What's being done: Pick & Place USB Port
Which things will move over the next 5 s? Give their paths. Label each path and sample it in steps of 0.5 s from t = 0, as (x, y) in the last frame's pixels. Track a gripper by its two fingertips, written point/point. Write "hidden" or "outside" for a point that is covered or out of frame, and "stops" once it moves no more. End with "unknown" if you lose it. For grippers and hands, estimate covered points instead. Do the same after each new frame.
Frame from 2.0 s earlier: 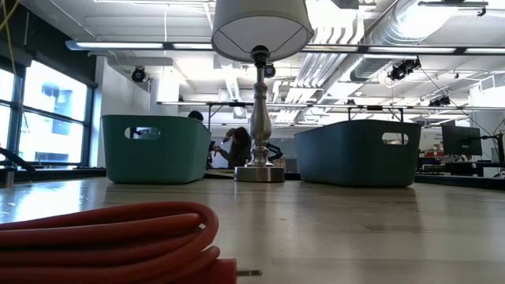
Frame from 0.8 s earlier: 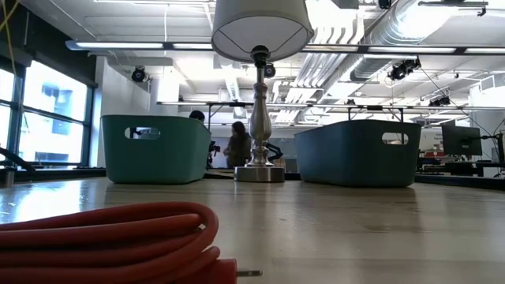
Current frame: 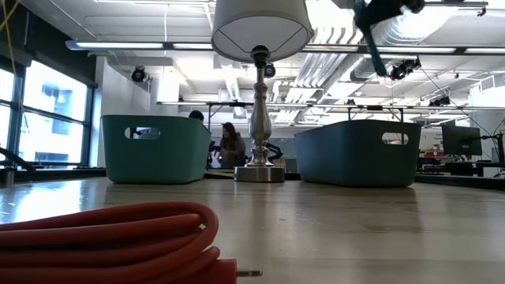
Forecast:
red coiled extension cord: (101, 246) (101, 246) (101, 246) (101, 246) (101, 246) (101, 246) (93, 247) (77, 210) hidden hidden (130, 54)
slim teal tool: (369, 37) (349, 120) hidden hidden hidden hidden hidden hidden hidden hidden hidden
robot's left gripper: outside outside outside outside outside (10, 145)/outside outside outside outside outside (131, 53)/(132, 53)
robot's right gripper: (358, 24)/(358, 24) (344, 69)/(351, 69) (338, 46)/(348, 52) (351, 5)/(348, 23) outside/(351, 5) outside outside outside outside outside outside

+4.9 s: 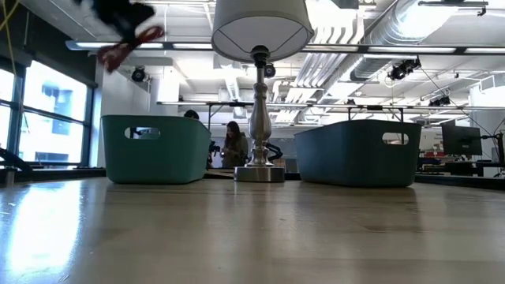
red coiled extension cord: (128, 47) (138, 83) (159, 93) hidden hidden hidden hidden hidden hidden hidden hidden
robot's left gripper: (137, 35)/(138, 35) (140, 79)/(141, 80) (165, 88)/(168, 88) (163, 88)/(174, 86) (175, 13)/(177, 8) (163, 36)/(163, 36) (130, 38)/(130, 38) (110, 54)/(110, 54) (110, 66)/(110, 66) (96, 57)/(96, 57) (96, 69)/(96, 69)
robot's right gripper: outside outside outside outside outside outside outside outside outside (337, 15)/(337, 15) (362, 54)/(362, 54)

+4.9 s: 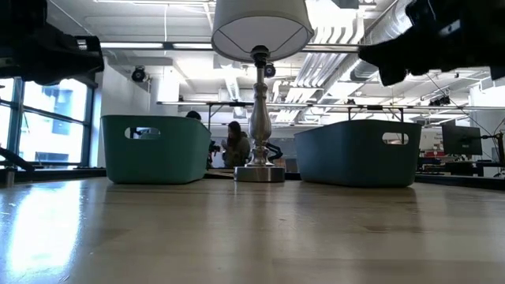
robot's left gripper: (96, 63)/(96, 63) (101, 82)/(101, 82) (111, 77)/(111, 77) stops
robot's right gripper: (358, 50)/(358, 50) (371, 68)/(371, 68) (372, 83)/(372, 84) (373, 81)/(373, 81) (390, 30)/(390, 31) (399, 14)/(398, 15) outside outside outside (408, 26)/(408, 26) (406, 45)/(405, 45)

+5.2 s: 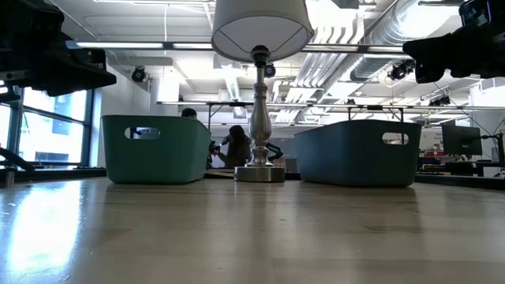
robot's left gripper: (111, 79)/(111, 79) (111, 79)/(111, 79) (111, 79)/(111, 79) (112, 54)/(112, 54) (119, 64)/(119, 64) (125, 70)/(125, 70) (121, 67)/(121, 67) stops

